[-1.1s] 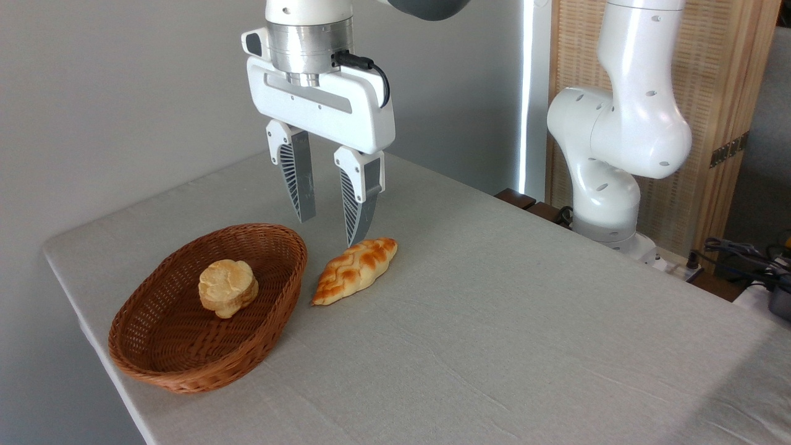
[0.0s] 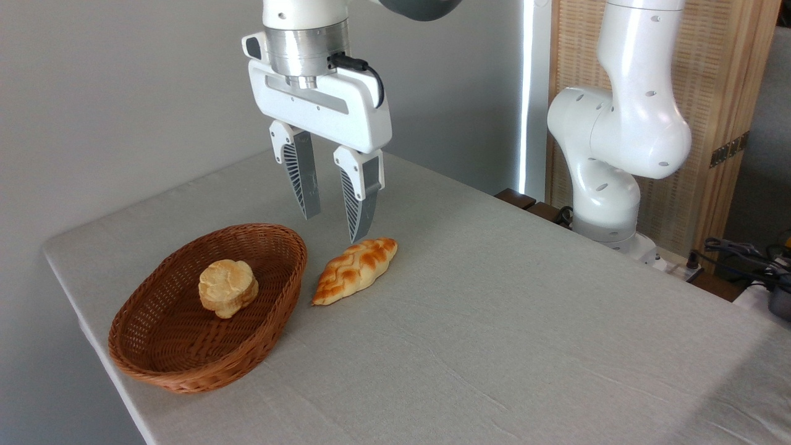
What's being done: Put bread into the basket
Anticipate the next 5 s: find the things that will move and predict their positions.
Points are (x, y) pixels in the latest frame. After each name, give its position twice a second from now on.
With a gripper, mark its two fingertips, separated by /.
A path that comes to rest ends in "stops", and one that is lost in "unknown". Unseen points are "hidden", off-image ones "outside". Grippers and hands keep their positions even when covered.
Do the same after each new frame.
braided golden bread: (355, 269) (355, 269) (355, 269) (355, 269) (356, 269) (357, 269) (366, 252) (304, 206) (254, 243) (204, 279) (204, 292)
robot gripper: (308, 219)/(353, 244) (316, 227)/(352, 253) (328, 238)/(361, 263) (341, 250)/(372, 274) (344, 251)/(372, 274) (347, 252)/(372, 273) (357, 236)/(376, 251) (302, 190)/(318, 204) (249, 225)/(273, 243) (196, 260)/(227, 282) (176, 246)/(219, 278)

